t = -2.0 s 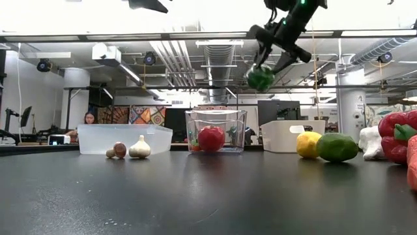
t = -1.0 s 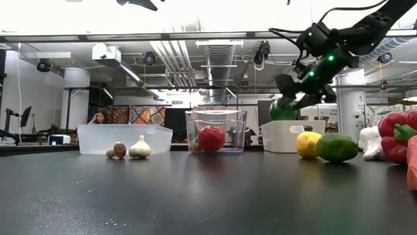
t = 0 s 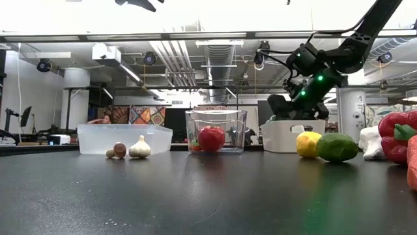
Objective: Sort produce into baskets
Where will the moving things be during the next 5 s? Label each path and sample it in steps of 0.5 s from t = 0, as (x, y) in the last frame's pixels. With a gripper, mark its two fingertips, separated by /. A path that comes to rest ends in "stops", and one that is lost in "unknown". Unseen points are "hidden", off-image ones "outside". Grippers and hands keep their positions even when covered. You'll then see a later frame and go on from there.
large white garlic bulb: (374, 142) (374, 142) (374, 142) (374, 142) (374, 142) (374, 142) (374, 142) (374, 142) (375, 142) (370, 138) (322, 103)
robot's left gripper: (155, 11)/(163, 3) (155, 11)/(163, 3) (155, 11)/(163, 3) (155, 11)/(163, 3) (155, 11)/(163, 3) (155, 14)/(161, 5) (122, 19)/(119, 1) (127, 13)/outside (129, 4)/outside (131, 6)/outside outside
robot's right gripper: (277, 125)/(290, 126) (276, 125)/(291, 127) (279, 108)/(291, 112) (283, 128)/(283, 128) (286, 128)/(286, 128) (291, 96)/(291, 96) (336, 72)/(338, 72) (363, 95)/(381, 98) (367, 129)/(386, 131) (378, 135)/(384, 135) (306, 93)/(311, 96)

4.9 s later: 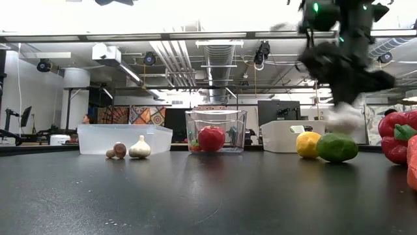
large white garlic bulb: (344, 120) (236, 37) (209, 16) (203, 10) (199, 5) (198, 1) (193, 8) (167, 47) (119, 123) (126, 134) (128, 136)
robot's left gripper: (133, 4)/outside outside outside outside outside outside outside (178, 36)/(178, 36) (131, 117)/(131, 117) (129, 128)/(130, 127) (130, 127)/(133, 126)
robot's right gripper: (337, 109)/(342, 111) (228, 26)/(229, 32) (210, 6)/(209, 12) (208, 4)/(207, 10) outside/(207, 3) outside/(207, 3) outside/(206, 8) (205, 8)/(203, 27) (203, 18)/(202, 38) (197, 35)/(201, 54) (222, 58)/(235, 71)

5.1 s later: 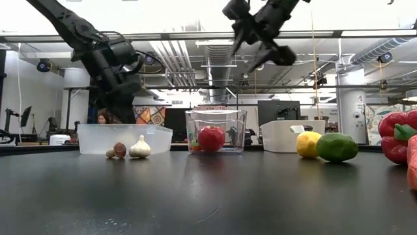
yellow lemon: (310, 145) (310, 145) (305, 140) (300, 135) (271, 110) (230, 87) (227, 106) (228, 125) (228, 140) stops
robot's left gripper: (131, 124)/(135, 123) (139, 79)/(143, 75) (130, 44)/(134, 38) (127, 40)/(131, 34) (125, 45)/(129, 39) (130, 38)/(133, 28) (100, 49)/(106, 38) (101, 50)/(106, 40) (102, 50)/(107, 39) (131, 48)/(135, 38) (154, 46)/(157, 37)
robot's right gripper: (233, 62)/(247, 74) (294, 93)/(315, 98) (299, 128)/(324, 132) (304, 142)/(324, 146) (257, 95)/(269, 102) (225, 83)/(233, 88) (224, 108)/(232, 111) (225, 110)/(236, 114) (224, 108)/(238, 113) (243, 60)/(256, 70) (282, 40)/(300, 55)

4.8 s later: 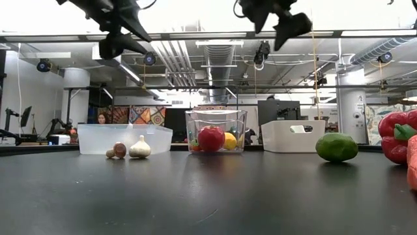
green lime: (337, 148) (337, 148) (337, 148) (336, 146) (301, 121) (246, 90) (226, 99) (217, 118) (216, 139) hidden hidden
robot's left gripper: (147, 51)/(151, 42) (158, 31)/(160, 22) (159, 21)/(161, 11) (160, 23)/(162, 13) (161, 25)/(163, 15) (160, 26)/(162, 16) (146, 38)/(150, 28) (115, 45)/(119, 35) (116, 46)/(120, 36) (140, 43)/(142, 32) (145, 55)/(146, 46)
robot's right gripper: (261, 34)/(277, 50) (318, 76)/(332, 84) (328, 120)/(338, 125) (342, 146)/(350, 149) (317, 129)/(324, 132) (232, 79)/(239, 84) (219, 102)/(226, 105) (212, 108)/(220, 111) (211, 108)/(223, 113) (233, 61)/(245, 70) (268, 15)/(282, 28)

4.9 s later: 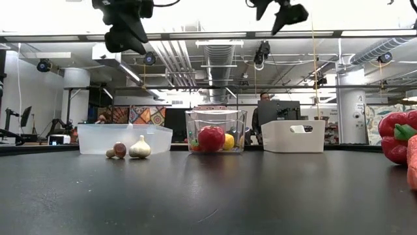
red bell pepper: (405, 137) (405, 137) (405, 137) (405, 137) (406, 137) (398, 137) (309, 83) (272, 77) (283, 98) (293, 110) (294, 115)
robot's left gripper: (144, 53)/(146, 44) (147, 55)/(148, 47) (148, 52)/(149, 43) (151, 50)/(152, 41) (156, 47)/(158, 37) stops
robot's right gripper: (261, 21)/(274, 34) outside/(315, 21) outside/(387, 54) outside/(398, 99) outside/(400, 126) outside/(394, 133) (324, 63)/(318, 77) (268, 74)/(281, 78) (276, 98)/(290, 101) (288, 108)/(304, 111) (288, 110)/(303, 113)

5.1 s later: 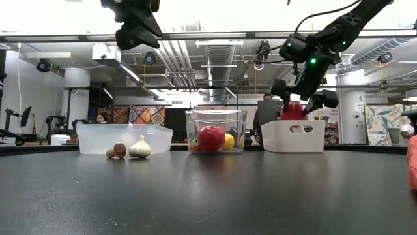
red bell pepper: (293, 116) (293, 121) (294, 128) (295, 132) stops
robot's left gripper: (158, 46)/(160, 37) (158, 46)/(161, 37) (158, 46)/(161, 37) (158, 46)/(161, 37) (155, 37)/(157, 27) (147, 38)/(150, 28) (114, 51)/(116, 40) (112, 93)/(109, 88) (112, 129)/(103, 128) (114, 144)/(106, 146) (111, 160)/(106, 162)
robot's right gripper: (286, 113)/(302, 116) (286, 118)/(301, 120) (284, 118)/(303, 121) (283, 117)/(302, 121) (282, 98)/(300, 102) (274, 88)/(289, 96) (291, 82)/(304, 92) (291, 81)/(304, 91) (285, 76)/(298, 87) stops

